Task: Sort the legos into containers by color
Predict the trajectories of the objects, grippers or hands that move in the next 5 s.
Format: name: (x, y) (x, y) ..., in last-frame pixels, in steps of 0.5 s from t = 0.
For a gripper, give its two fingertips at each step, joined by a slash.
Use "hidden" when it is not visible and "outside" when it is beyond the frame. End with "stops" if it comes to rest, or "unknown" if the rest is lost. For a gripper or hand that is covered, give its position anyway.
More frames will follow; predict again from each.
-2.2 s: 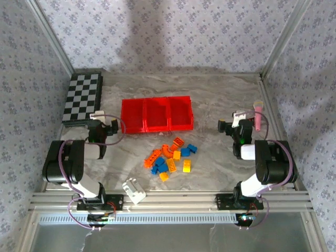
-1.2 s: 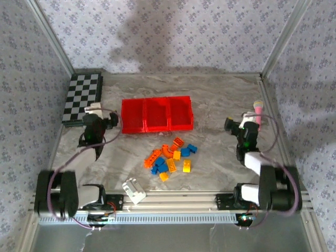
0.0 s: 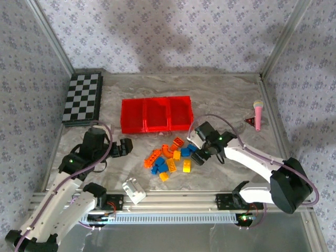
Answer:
narrow blue brick: (192, 149) (192, 149) (192, 149) (192, 148) (192, 147) (190, 138) (183, 112) hidden hidden hidden hidden
robot's right gripper: (196, 158)/(207, 144) (193, 154)/(201, 139) (194, 157)/(200, 144) (195, 151)/(200, 141) (194, 150)/(197, 143) (195, 142)/(196, 140) (187, 108)/(190, 106) (180, 113)/(183, 112) (176, 114)/(182, 113) (173, 113)/(183, 110) (190, 137)/(202, 138)

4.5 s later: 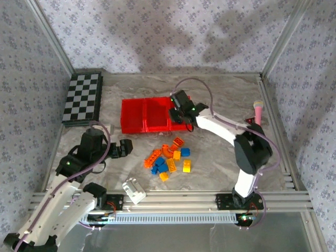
blue brick: (185, 152) hidden hidden (185, 152) (185, 152) (184, 150) (185, 148) (186, 132) hidden (182, 107) (182, 108)
robot's right gripper: (173, 113)/(183, 111) (190, 137)/(202, 137) (185, 156)/(193, 143) (189, 159)/(193, 144) (186, 157)/(189, 143) (183, 153)/(185, 142) (187, 149)/(188, 145) (188, 133)/(190, 129) (180, 96)/(185, 94) (179, 107)/(183, 106) (178, 106)/(187, 106)

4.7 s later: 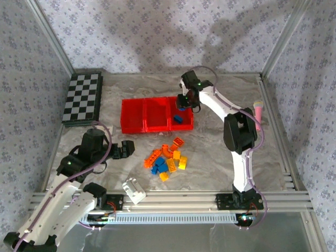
robot's right gripper: (180, 106)/(186, 106) (177, 105)/(187, 105) (182, 134)/(195, 134) (180, 156)/(193, 158) (180, 158)/(191, 160) (177, 156)/(187, 159) (177, 157)/(187, 159) (178, 161)/(189, 162) (178, 165)/(188, 166) (182, 165)/(187, 165) (179, 135)/(185, 134)

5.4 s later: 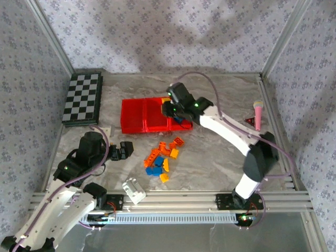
rectangular yellow brick: (166, 102) (161, 109) (156, 115) stops
robot's left gripper: (113, 145)/(131, 144) (112, 145)/(130, 144) (112, 145)/(130, 144) (112, 145)/(130, 144) (121, 148)/(138, 149) (132, 156)/(148, 159) (135, 159)/(151, 164) (133, 157)/(149, 162) (133, 156)/(149, 161) (132, 155)/(148, 160) (123, 151)/(141, 155)
robot's right gripper: (166, 109)/(171, 109) (154, 112)/(158, 112) (155, 116)/(160, 116) (152, 114)/(161, 114) (152, 107)/(163, 106) (173, 131)/(185, 129) (174, 140)/(185, 135) (176, 143)/(186, 138) (177, 145)/(186, 140) stops

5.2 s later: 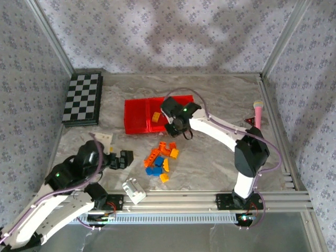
rectangular orange brick: hidden (142, 107) (136, 118) (137, 121) stops
robot's left gripper: (112, 149)/(131, 152) (103, 153)/(122, 155) (100, 154)/(120, 156) (100, 154)/(120, 156) (101, 154)/(121, 155) (115, 152)/(134, 155) (125, 152)/(142, 157) stops
robot's right gripper: (172, 133)/(177, 130) (145, 112)/(149, 110) (135, 119)/(139, 118) (132, 120)/(140, 119) (128, 113)/(137, 111) (160, 121)/(173, 120) (171, 148)/(184, 151) (174, 149)/(186, 155) (172, 150)/(184, 155) (172, 151)/(181, 154) (178, 151)/(184, 153)

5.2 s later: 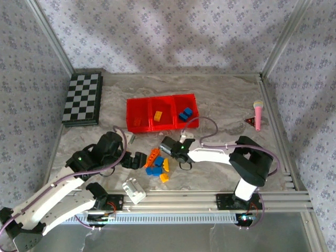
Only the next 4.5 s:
robot's right gripper: (179, 151)/(185, 152) (176, 146)/(182, 147) (176, 150)/(182, 150) (173, 149)/(181, 149) (173, 149)/(182, 149) (176, 152)/(185, 152) (180, 153)/(187, 153) (172, 133)/(178, 133) (160, 109)/(165, 108) (159, 109)/(163, 108)

